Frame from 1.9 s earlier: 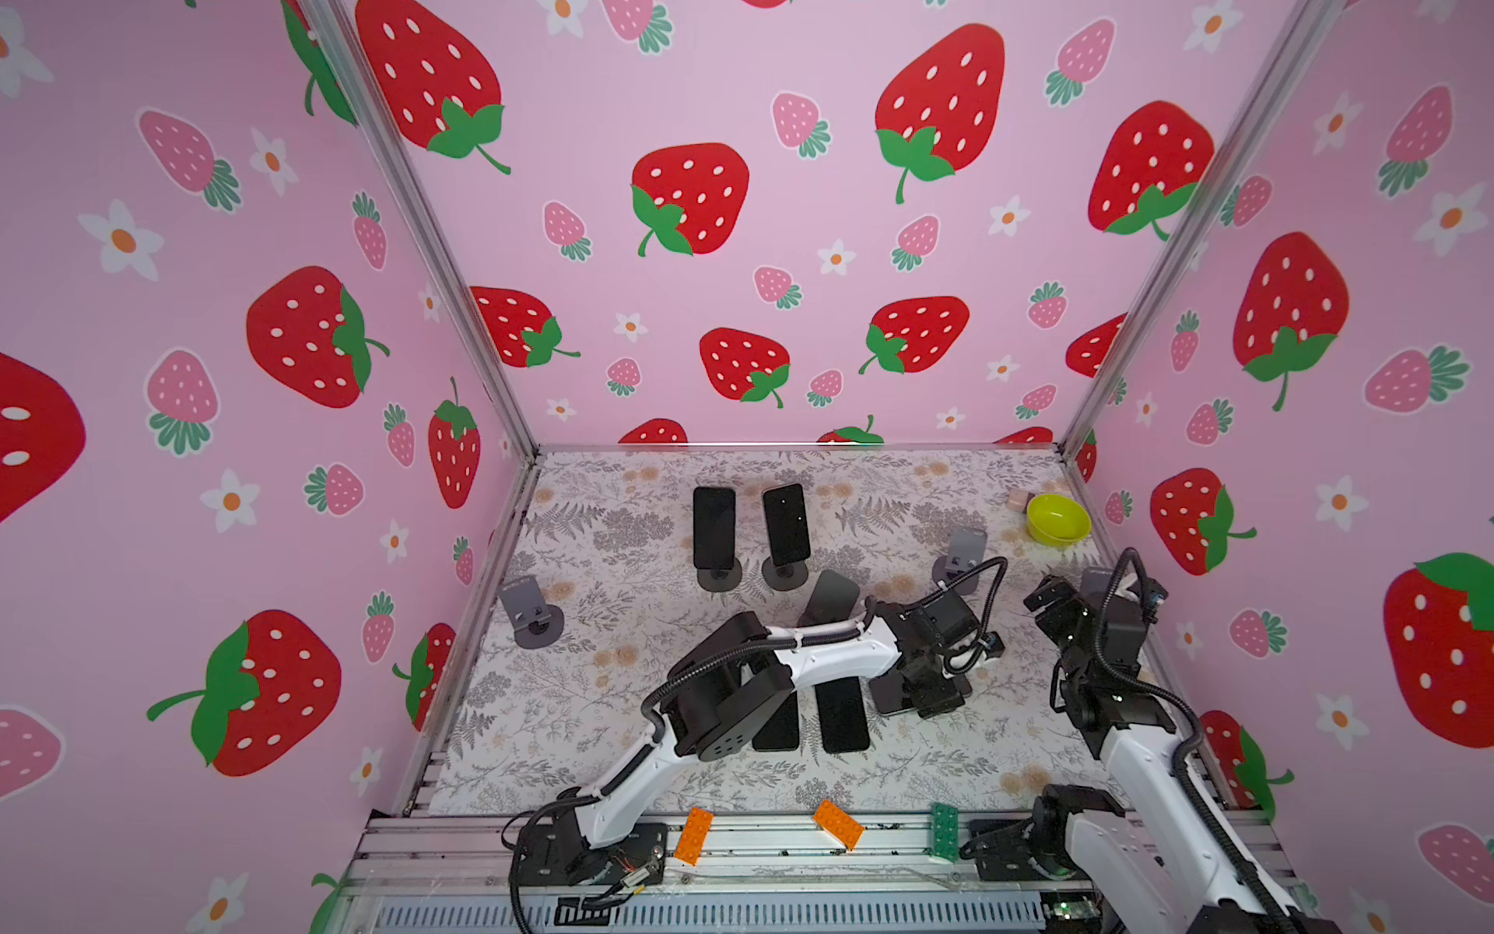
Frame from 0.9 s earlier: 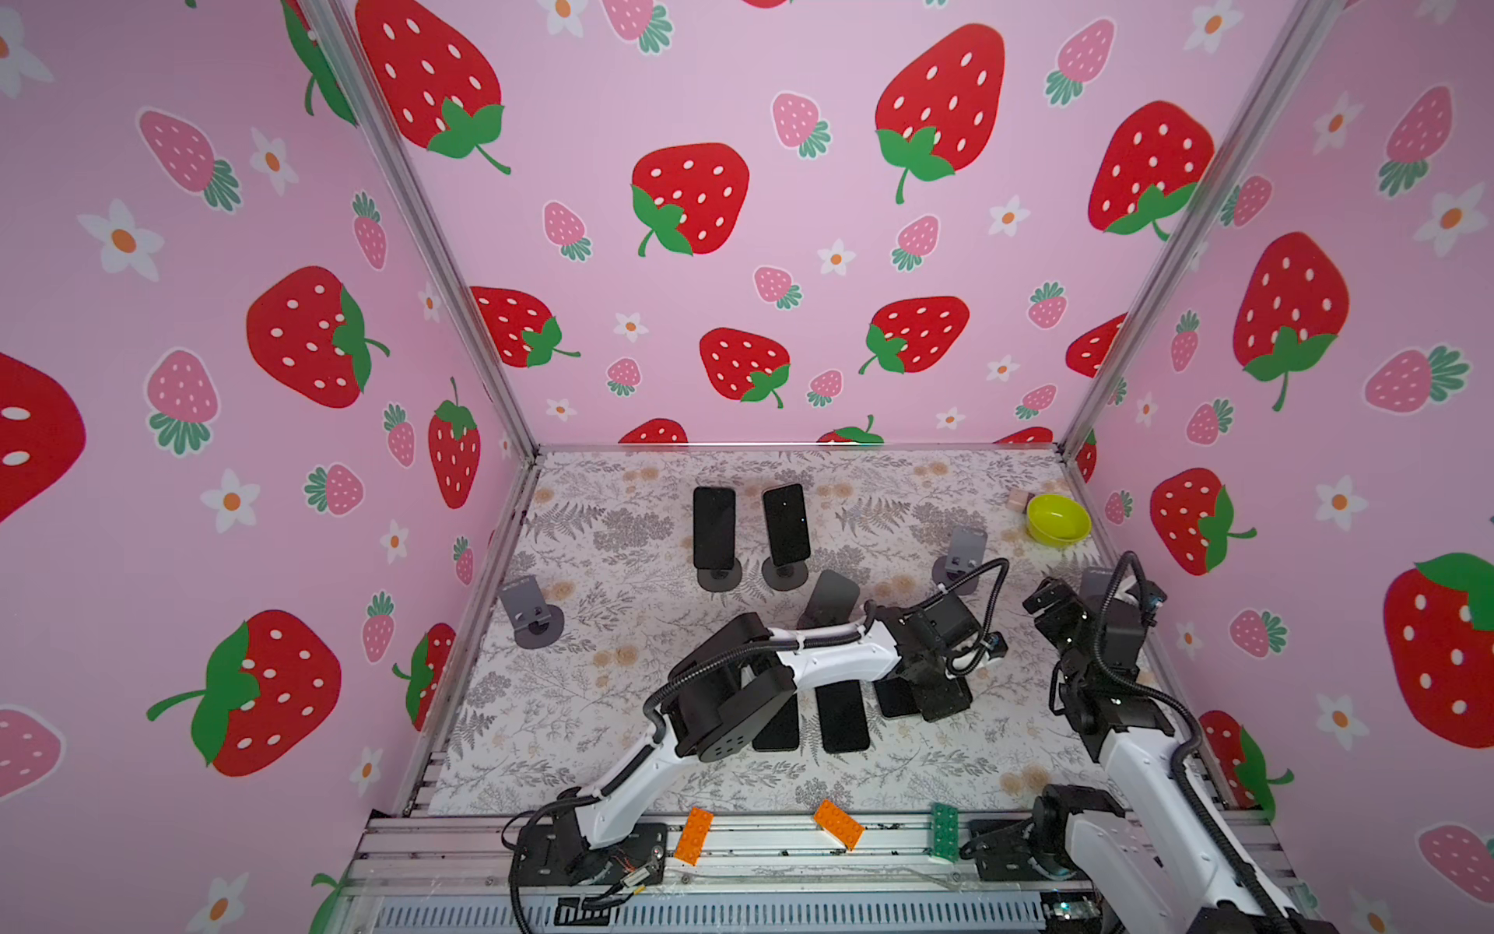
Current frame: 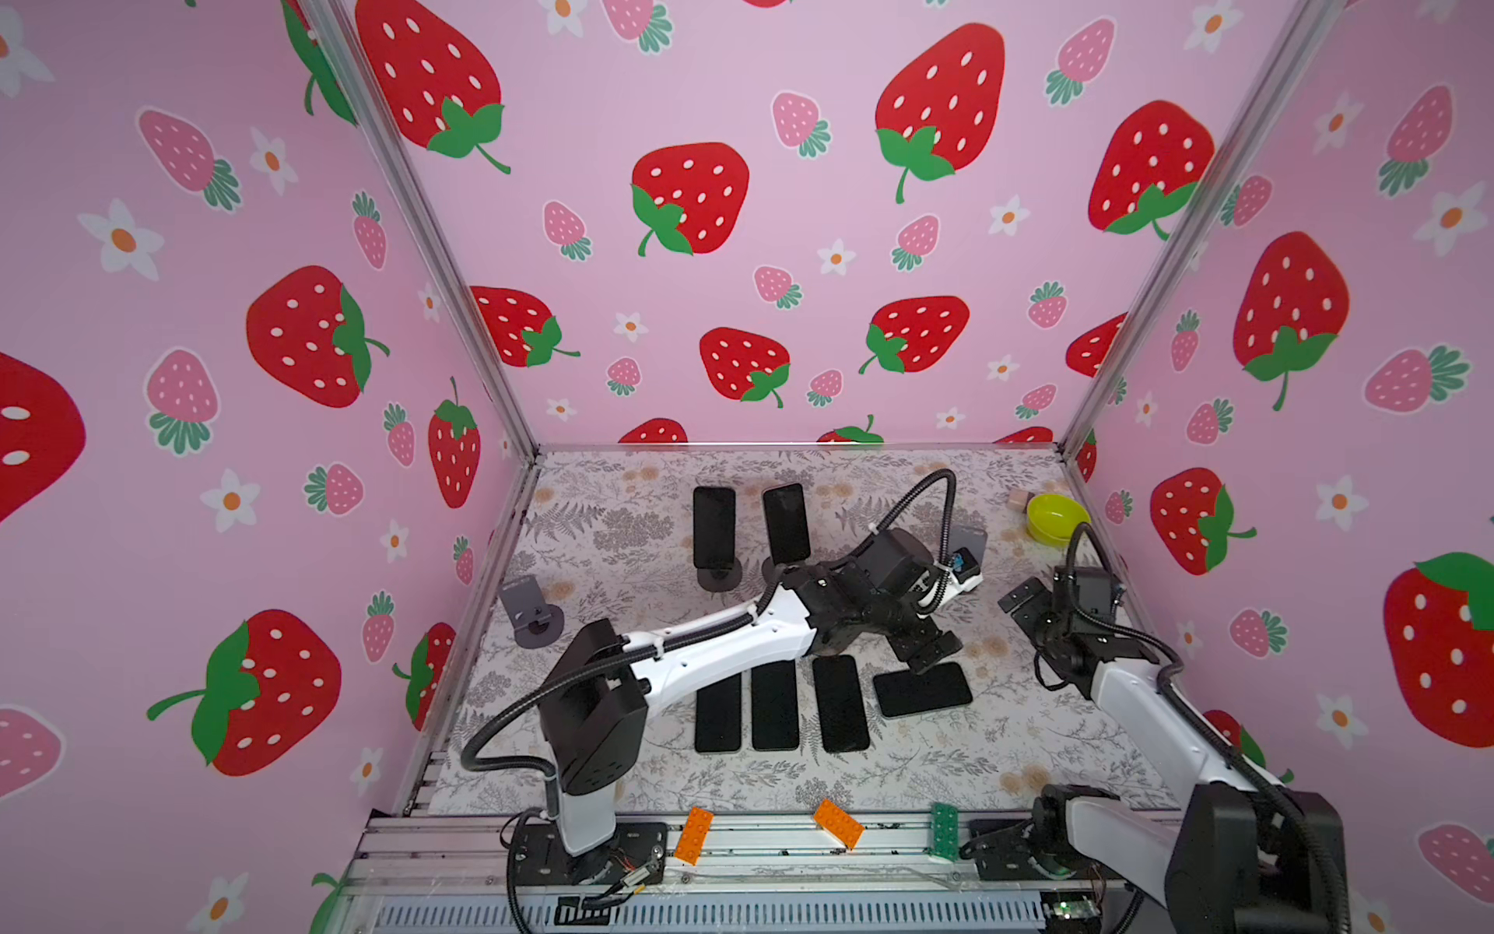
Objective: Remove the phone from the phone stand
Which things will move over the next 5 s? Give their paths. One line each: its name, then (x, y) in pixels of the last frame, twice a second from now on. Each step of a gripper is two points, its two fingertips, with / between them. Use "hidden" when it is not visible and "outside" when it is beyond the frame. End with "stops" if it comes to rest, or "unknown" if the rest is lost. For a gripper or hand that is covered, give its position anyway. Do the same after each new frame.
robot's left gripper: (929, 598)/(959, 647) (797, 549)/(844, 578) (739, 555)/(795, 574) (714, 561)/(773, 579) (713, 559)/(772, 577) (712, 564)/(771, 583) (685, 553)/(746, 568) (666, 549)/(728, 555) stops
robot's right gripper: (1011, 595)/(1046, 643) (928, 646)/(966, 694) (918, 663)/(957, 714) (899, 678)/(938, 728) (903, 671)/(944, 716) (903, 667)/(953, 702) (901, 676)/(958, 693) (901, 679)/(959, 698) (891, 682)/(946, 709) (898, 685)/(948, 705) (887, 697)/(938, 703)

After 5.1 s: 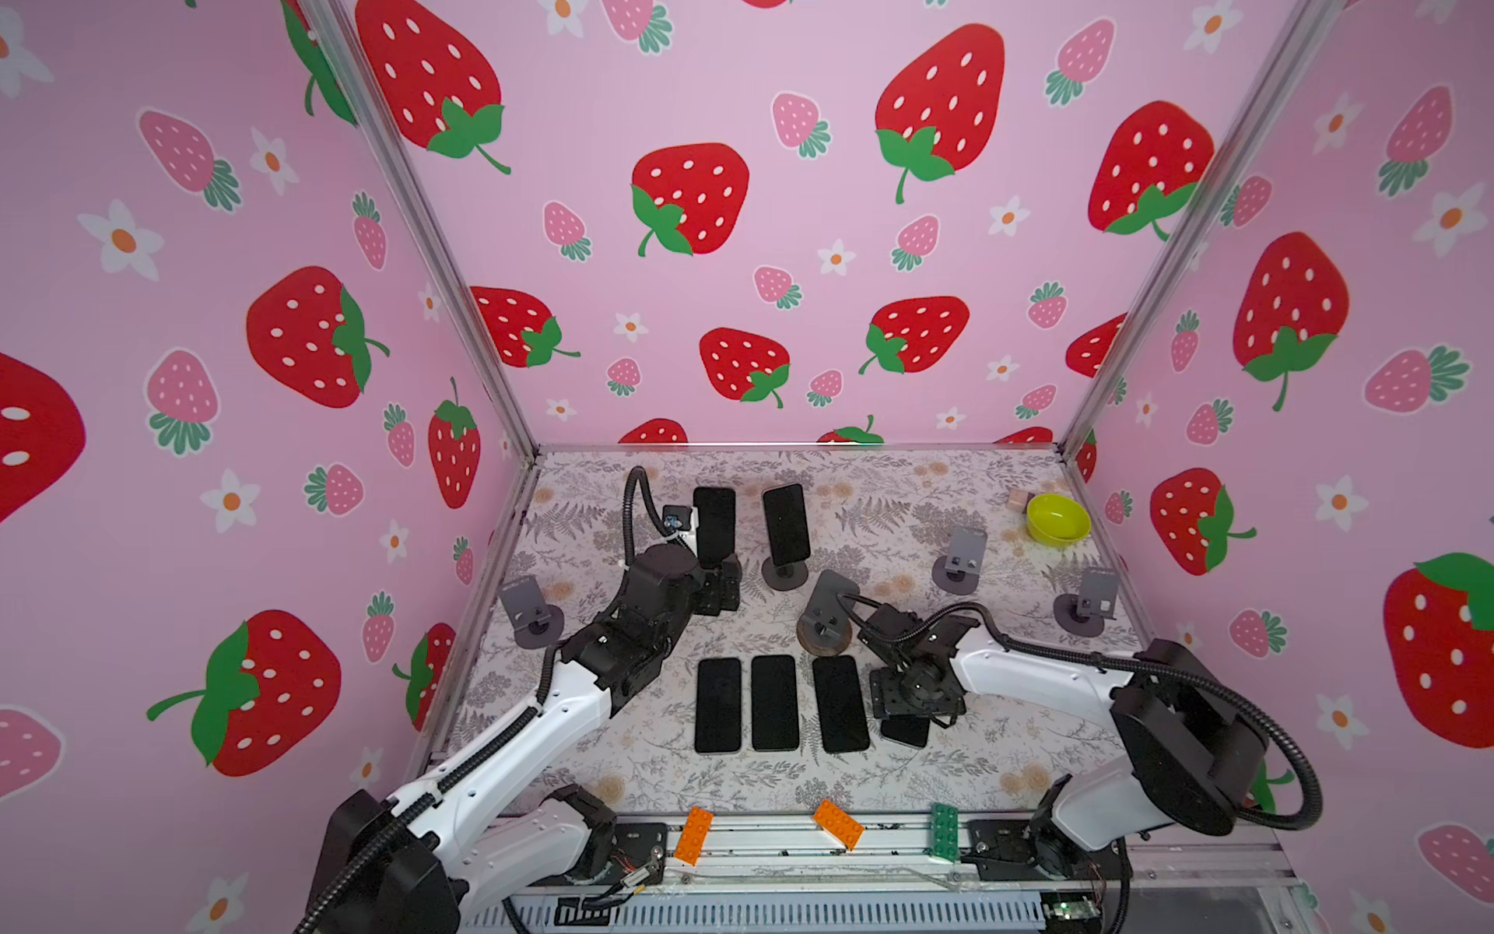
robot's left gripper: (673, 552)/(734, 558) (673, 545)/(733, 549) (670, 542)/(731, 544) (664, 530)/(726, 522) (627, 547)/(689, 534) (610, 575)/(669, 560) (608, 580)/(666, 564) (615, 579)/(670, 562) (621, 578)/(676, 561) stops
robot's right gripper: (883, 705)/(935, 706) (885, 717)/(933, 705) (879, 715)/(929, 700) (862, 604)/(921, 597) (803, 495)/(858, 491) (762, 489)/(813, 481) (762, 495)/(811, 489) (763, 503)/(809, 503) stops

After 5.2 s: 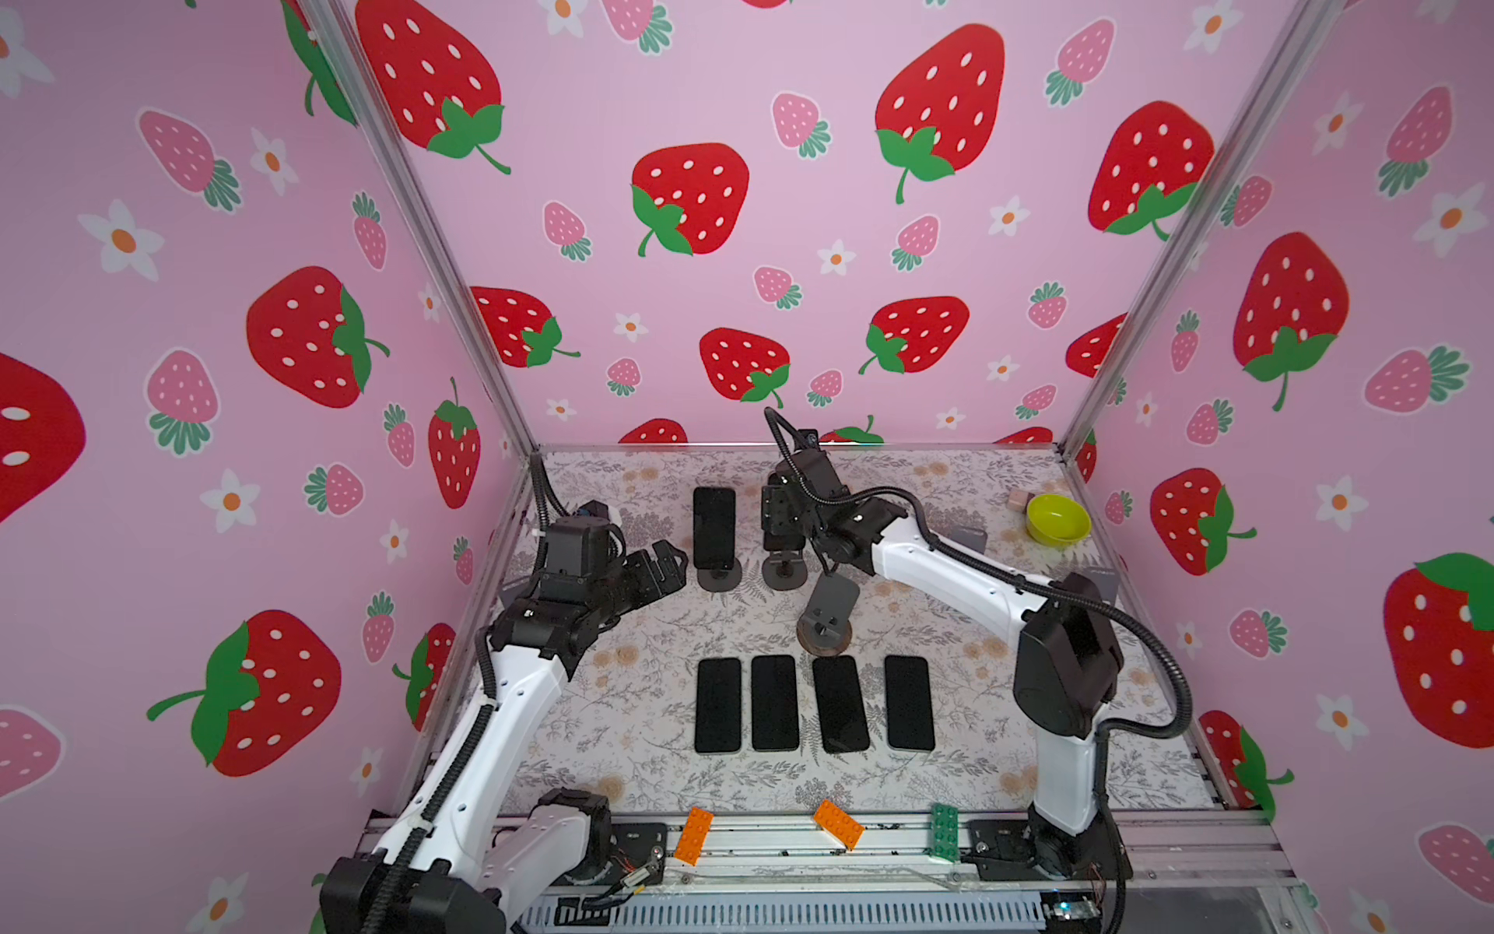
black smartphone: (784, 511) (848, 517) (899, 531) (898, 574) (898, 590) (900, 601) stops
robot's left gripper: (635, 580)/(684, 557) (650, 577)/(696, 552) (670, 578)/(720, 560) (665, 573)/(716, 555) (662, 571)/(712, 552) (664, 569)/(713, 549) (669, 571)/(718, 551) (673, 573)/(720, 550) (673, 567)/(719, 544) stops
robot's right gripper: (766, 495)/(806, 497) (856, 471)/(894, 481) (883, 518)/(922, 528) (880, 557)/(918, 562) (878, 574)/(917, 578) (879, 581)/(917, 585) (879, 592)/(917, 597) stops

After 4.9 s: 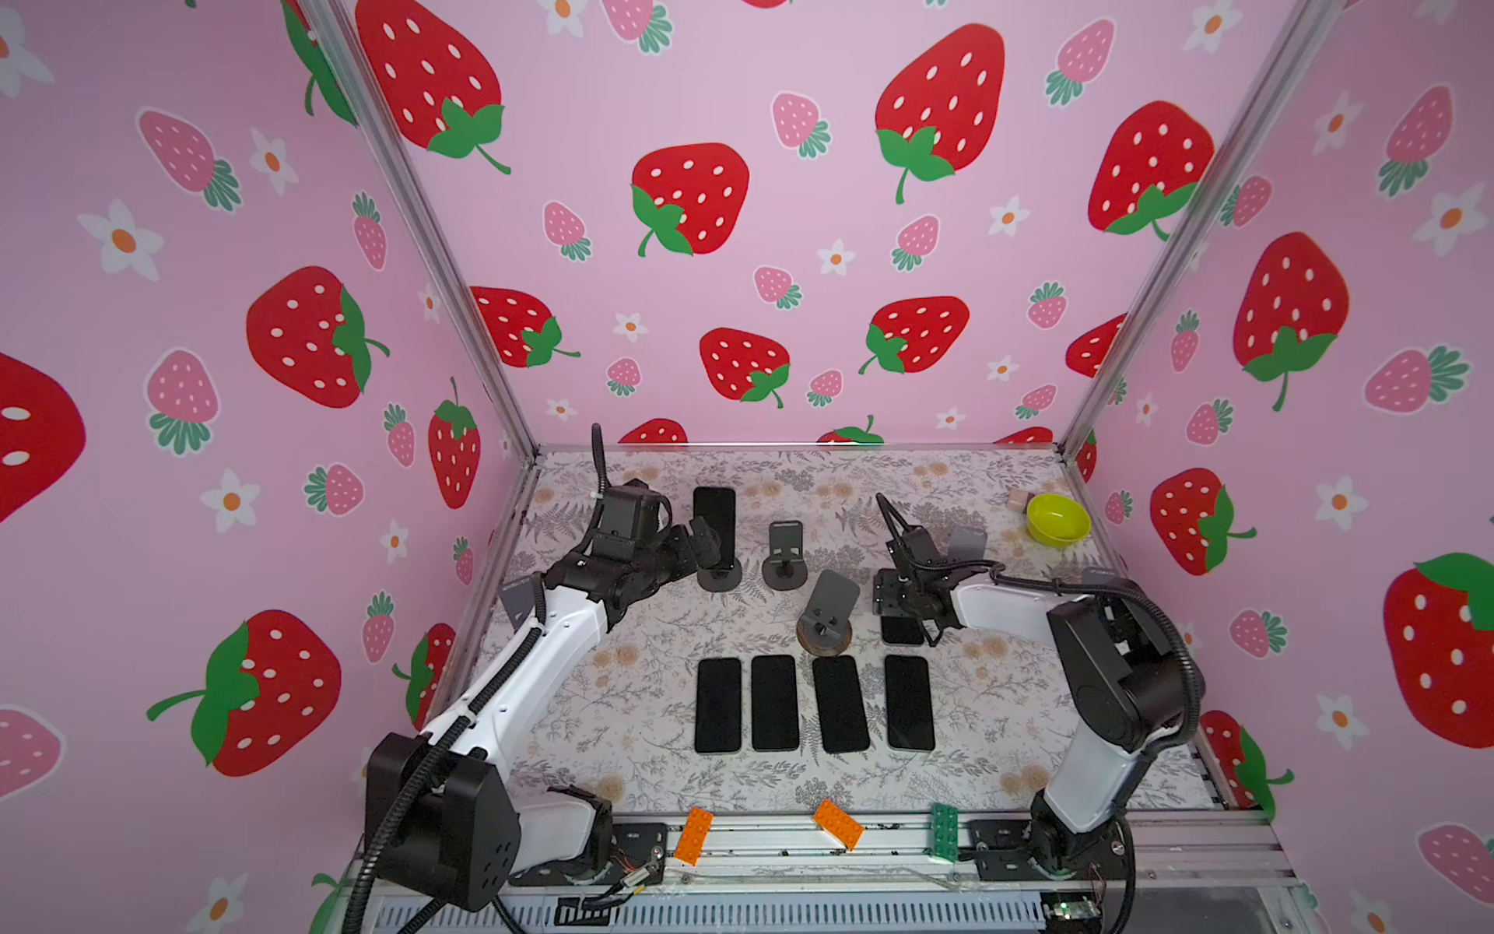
black smartphone: (714, 528) (714, 528) (714, 528) (714, 528) (714, 528) (714, 528) (714, 528) (712, 519) (704, 520) (689, 554) (668, 587)
robot's left gripper: (669, 561)/(717, 539) (672, 557)/(722, 536) (683, 543)/(736, 530) (688, 496)/(743, 497) (694, 487)/(747, 491) (694, 495)/(743, 495) (702, 504)/(740, 505) (697, 491)/(736, 493) (691, 482)/(731, 484) (682, 503)/(723, 505) (646, 563)/(686, 555)
robot's right gripper: (876, 596)/(915, 601) (877, 607)/(917, 613) (881, 567)/(928, 577) (900, 560)/(951, 570) (898, 564)/(950, 573) (896, 569)/(947, 577) (895, 571)/(946, 579) stops

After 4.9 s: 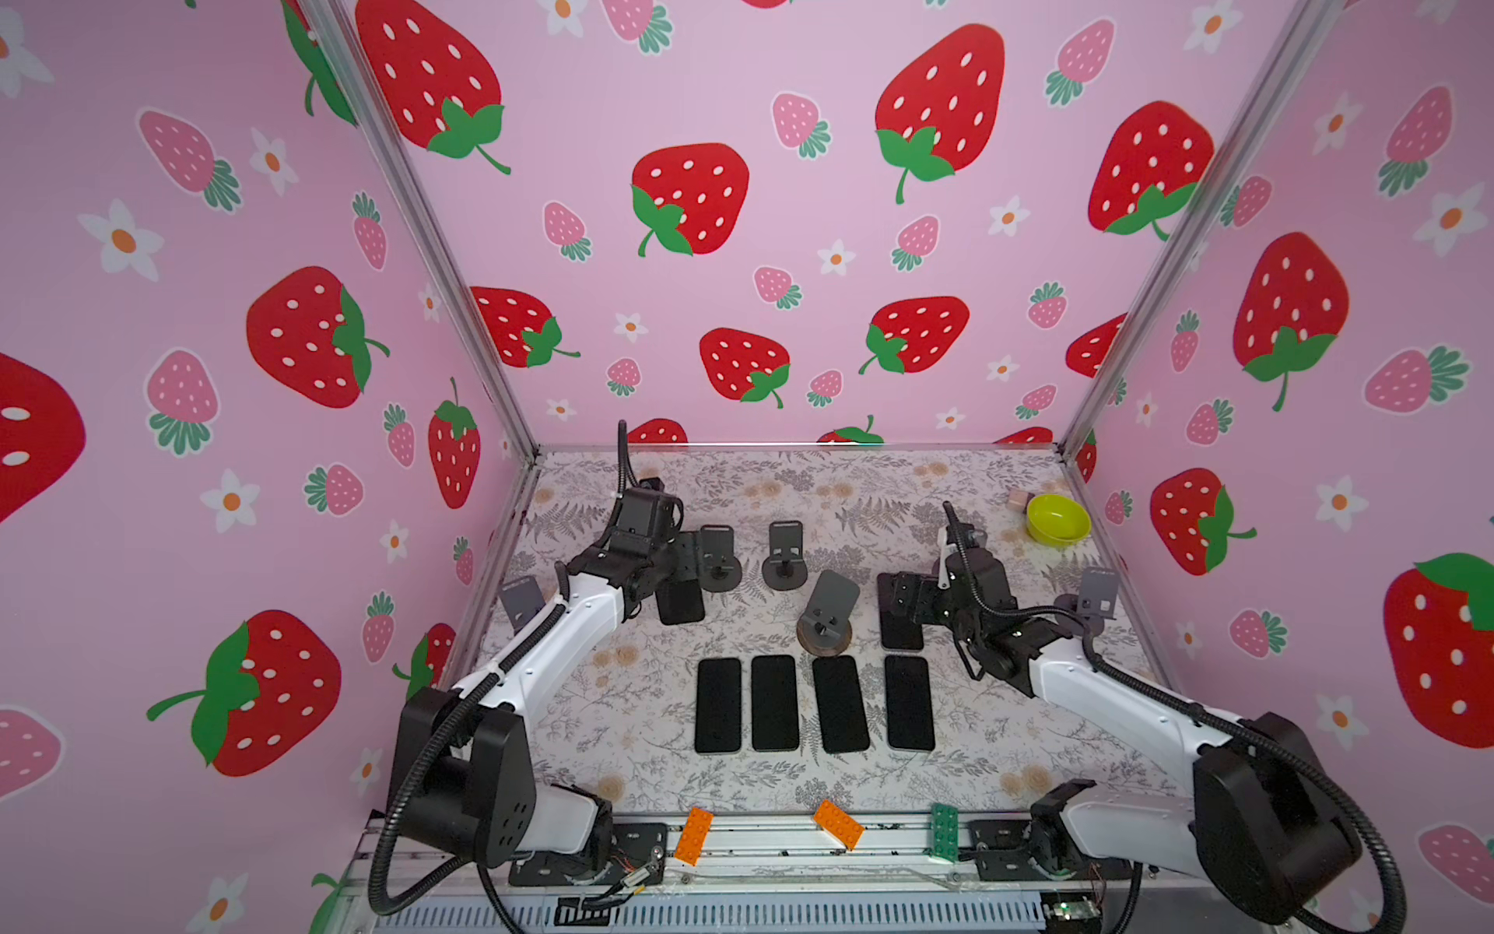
black smartphone: (677, 581) (661, 598) (665, 606) (669, 610) stops
robot's left gripper: (658, 552)/(699, 548) (639, 579)/(674, 563) (640, 594)/(674, 575) (649, 598)/(683, 579) stops

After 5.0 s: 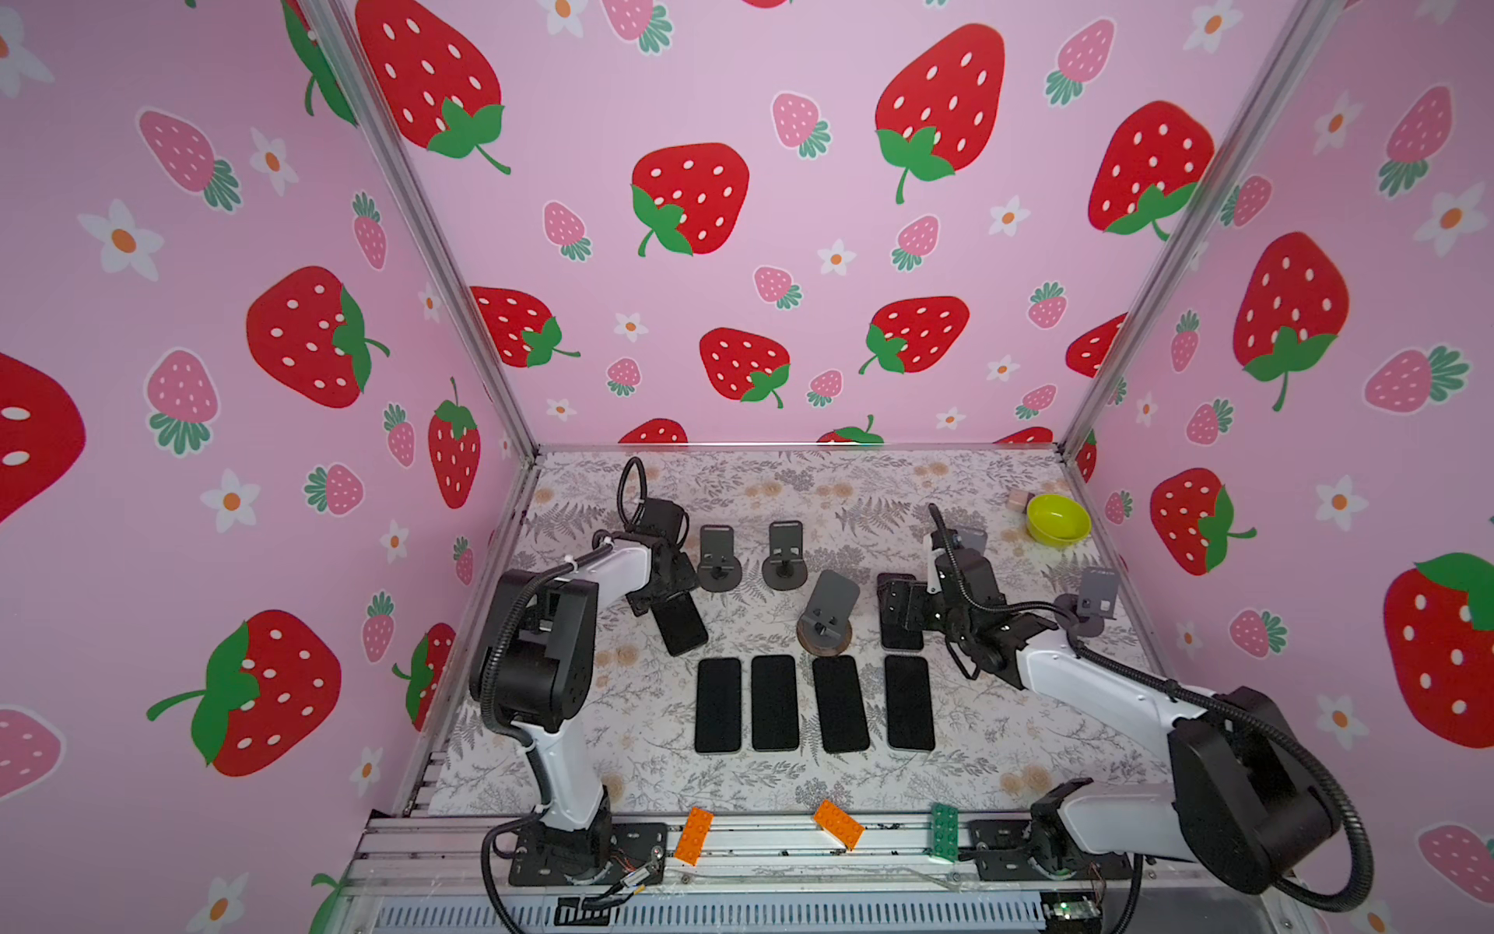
robot's left gripper: (651, 601)/(686, 584) (666, 598)/(701, 584) (667, 606)/(702, 593) (652, 619)/(687, 604) (634, 587)/(684, 567) (613, 582)/(669, 573) (671, 542)/(722, 530) (687, 542)/(734, 535) (706, 535)/(732, 532) (716, 509)/(730, 507) (706, 498)/(733, 493)
robot's right gripper: (878, 590)/(928, 596) (879, 590)/(928, 596) (880, 589)/(929, 595) (880, 587)/(929, 594) (906, 561)/(960, 570) (984, 569)/(1048, 586) (973, 557)/(1033, 573) (969, 555)/(1030, 569) stops

